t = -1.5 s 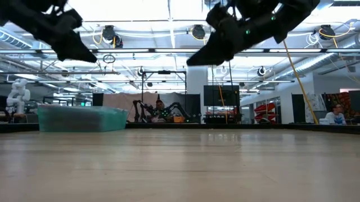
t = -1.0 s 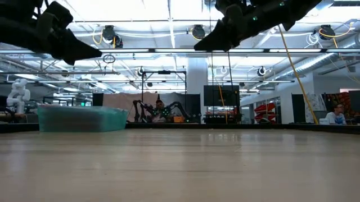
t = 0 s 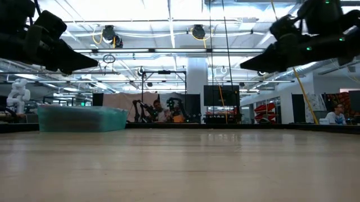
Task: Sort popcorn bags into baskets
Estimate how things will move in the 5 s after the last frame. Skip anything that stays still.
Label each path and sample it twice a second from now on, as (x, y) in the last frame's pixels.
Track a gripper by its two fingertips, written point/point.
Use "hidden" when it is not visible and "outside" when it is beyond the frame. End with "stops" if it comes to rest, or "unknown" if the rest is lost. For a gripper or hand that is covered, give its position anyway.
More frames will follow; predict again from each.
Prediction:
robot's left gripper: (97, 64)/(97, 64) (98, 64)/(98, 64) (98, 64)/(98, 64) (97, 67)/(97, 67) (97, 67)/(97, 66) (98, 64)/(98, 63) (98, 63)/(98, 63) (98, 63)/(98, 63) (96, 58)/(95, 58) (87, 37)/(86, 37) (85, 47)/(84, 47)
robot's right gripper: (237, 66)/(237, 66) (255, 77)/(255, 77) (264, 69)/(264, 69) (273, 67)/(273, 67) (276, 57)/(276, 57) (284, 50)/(284, 50) (286, 45)/(286, 45) (283, 56)/(283, 56) (282, 53)/(282, 53) stops

